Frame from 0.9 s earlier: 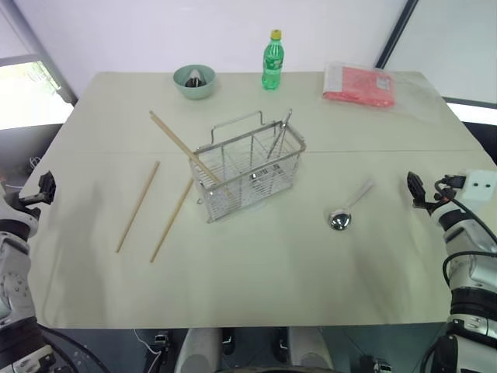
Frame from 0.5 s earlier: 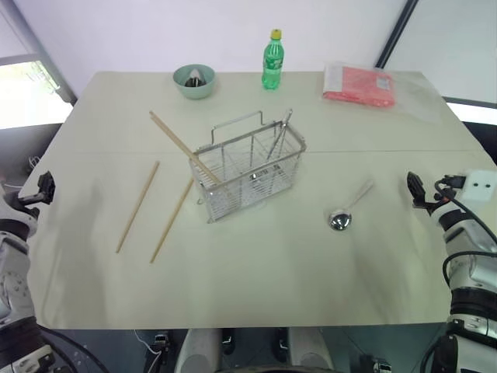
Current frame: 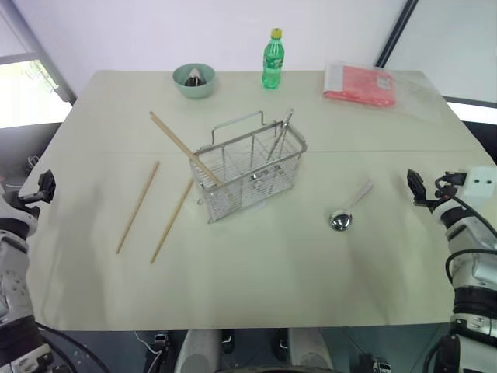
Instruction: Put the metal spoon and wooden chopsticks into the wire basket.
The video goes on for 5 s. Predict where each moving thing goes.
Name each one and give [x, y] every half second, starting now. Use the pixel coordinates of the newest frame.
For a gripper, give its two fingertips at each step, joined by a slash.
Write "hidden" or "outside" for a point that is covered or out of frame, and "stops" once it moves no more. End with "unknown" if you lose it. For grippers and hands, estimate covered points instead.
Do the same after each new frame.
metal spoon: [349, 207] [349, 207] [349, 207] [348, 204] [347, 200] [326, 82] [286, 94] [270, 135] [271, 137] [273, 138] [277, 139]
wooden chopstick: [137, 207] [134, 209] [133, 209] [133, 209] [135, 206] [136, 205] [136, 205] [136, 205] [136, 205] [135, 201] [130, 182]
left gripper: [50, 169]/[43, 174] [128, 128]/[149, 163] [191, 193]/[197, 247] [203, 208]/[206, 264] [197, 171]/[204, 223] [191, 131]/[205, 176] [191, 116]/[207, 160] [176, 129]/[190, 163] [151, 157]/[160, 171] [143, 183]/[147, 186] [134, 163]/[138, 165]
right gripper: [410, 169]/[408, 176] [382, 137]/[372, 167] [352, 174]/[364, 206] [340, 201]/[346, 210] [334, 204]/[337, 210] [316, 66]/[314, 71] [280, 70]/[277, 74] [292, 103]/[288, 116] [316, 142]/[319, 169] [334, 163]/[338, 200] [339, 158]/[340, 193]

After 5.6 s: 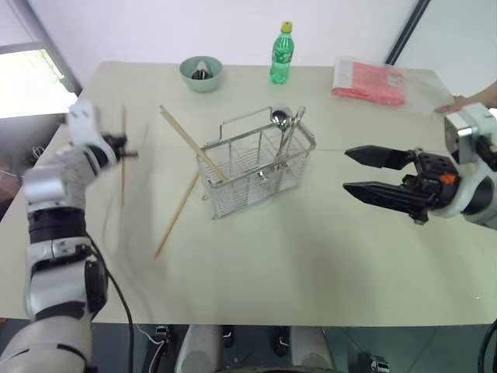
wooden chopstick: [123, 159] [167, 82] [226, 75] [235, 132] [240, 135] stops
wooden chopstick: [178, 214] [180, 214] [183, 212] [183, 212] [183, 212] [183, 212] [183, 212] [168, 204] [123, 121] [139, 60] [225, 73]
left gripper: [123, 139]/[127, 141] [152, 40]/[157, 40] [224, 26]/[229, 26] [214, 57]/[257, 58] outside [182, 149]/[189, 152] [193, 181]/[208, 183] [189, 169]/[196, 170] [155, 128]/[159, 130] outside [219, 0]/[224, 0]
right gripper: [344, 152]/[342, 185] [350, 150]/[347, 178] [353, 144]/[348, 169] [356, 141]/[350, 164] [359, 140]/[353, 161] [349, 149]/[347, 173] [353, 153]/[348, 180] [357, 151]/[351, 176] [356, 147]/[351, 172] [352, 143]/[348, 167] [350, 141]/[346, 166]

